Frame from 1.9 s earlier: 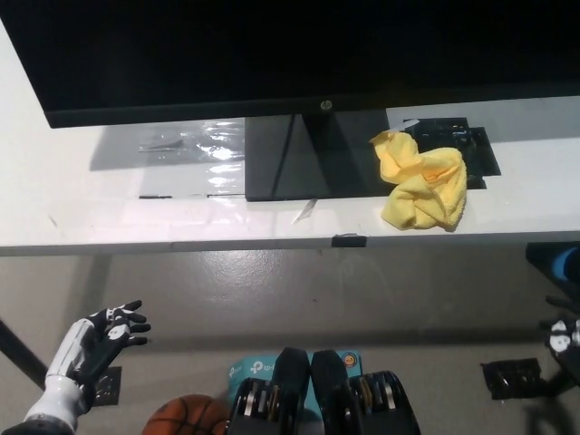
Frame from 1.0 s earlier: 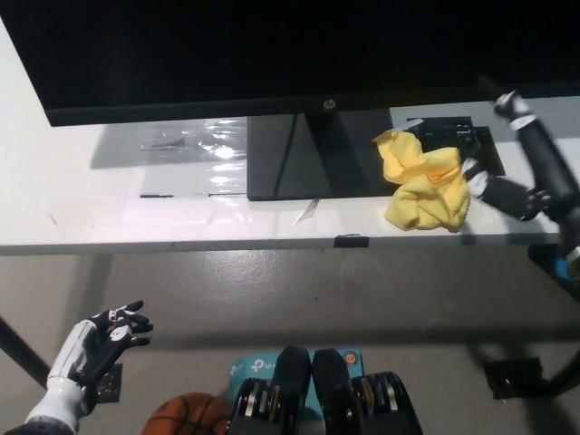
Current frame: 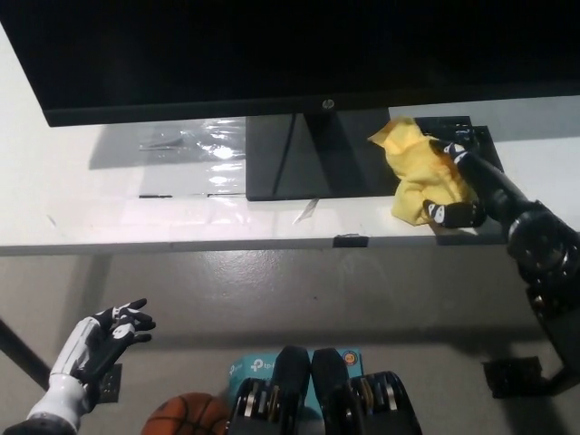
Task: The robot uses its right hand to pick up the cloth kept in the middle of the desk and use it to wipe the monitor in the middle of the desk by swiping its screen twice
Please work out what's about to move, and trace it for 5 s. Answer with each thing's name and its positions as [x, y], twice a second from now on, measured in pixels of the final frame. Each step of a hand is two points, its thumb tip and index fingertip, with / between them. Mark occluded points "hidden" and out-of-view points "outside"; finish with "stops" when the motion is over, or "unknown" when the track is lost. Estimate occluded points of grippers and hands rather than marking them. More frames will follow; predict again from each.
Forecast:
yellow cloth: [426, 174] [421, 168] [419, 174] [427, 185] [444, 193] [486, 183] [542, 98] [531, 15] [449, 10] [392, 9] [286, 8]
left robot hand: [150, 337]/[154, 324] [150, 331]/[156, 319] [151, 331]/[156, 318] [154, 331]/[158, 318] [155, 335]/[159, 321] [156, 342]/[159, 327] [156, 345]/[159, 331] [157, 348]/[160, 334] [161, 351]/[165, 337] [174, 355]/[177, 340] [185, 355]/[189, 340]
right robot hand: [425, 204]/[431, 143] [420, 199]/[422, 146] [426, 178]/[431, 155] [432, 185]/[435, 164] [442, 198]/[468, 165] [489, 180]/[529, 161] outside outside outside outside outside

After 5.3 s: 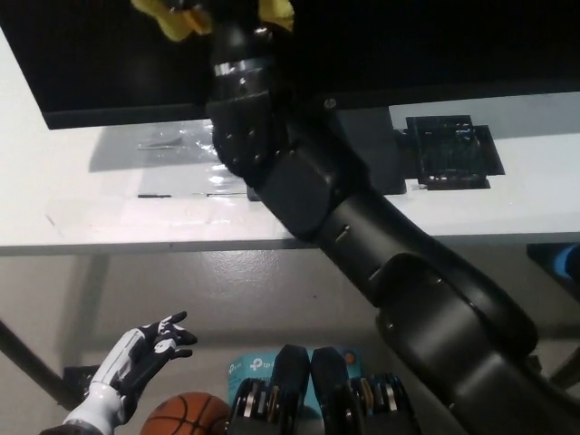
yellow cloth: [214, 7] [221, 25] [388, 16] [442, 32] [521, 30] [526, 24] [441, 19] [329, 18] [267, 22] [352, 64] [435, 122]
left robot hand: [191, 353]/[196, 340] [194, 356]/[197, 341] [192, 364]/[196, 347] [186, 366]/[189, 349] [184, 370]/[187, 353] [184, 371]/[187, 355] [191, 370]/[194, 353] [198, 364]/[201, 348] [200, 366]/[204, 350] [196, 370]/[200, 353] [190, 371]/[193, 355]
right robot hand: [170, 5]/[186, 0] [176, 17]/[181, 0] [346, 14]/[349, 0] [415, 28]/[420, 0] [506, 19]/[516, 0] [510, 5]/[521, 0] [401, 0]/[412, 0] [279, 0]/[289, 0] [215, 0]/[225, 0] [317, 54]/[325, 27] [415, 121]/[418, 73]

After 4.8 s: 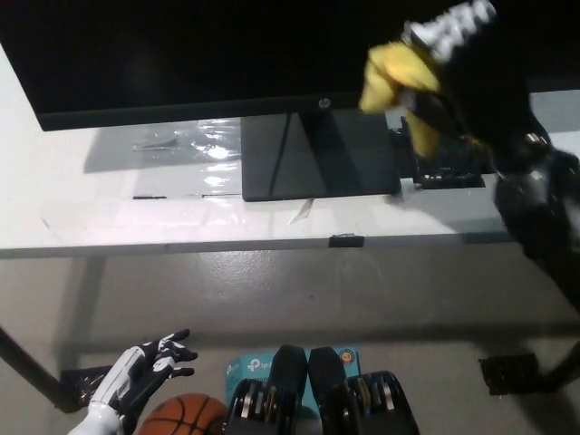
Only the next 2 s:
yellow cloth: [422, 95] [453, 161] [469, 163] [476, 164] [476, 167]
left robot hand: [193, 372]/[197, 355] [186, 370]/[188, 353] [183, 370]/[186, 353] stops
right robot hand: [401, 95]/[408, 47] [435, 159]/[433, 111] [447, 148]/[444, 109] [443, 154]/[436, 116] [423, 189]/[413, 130]

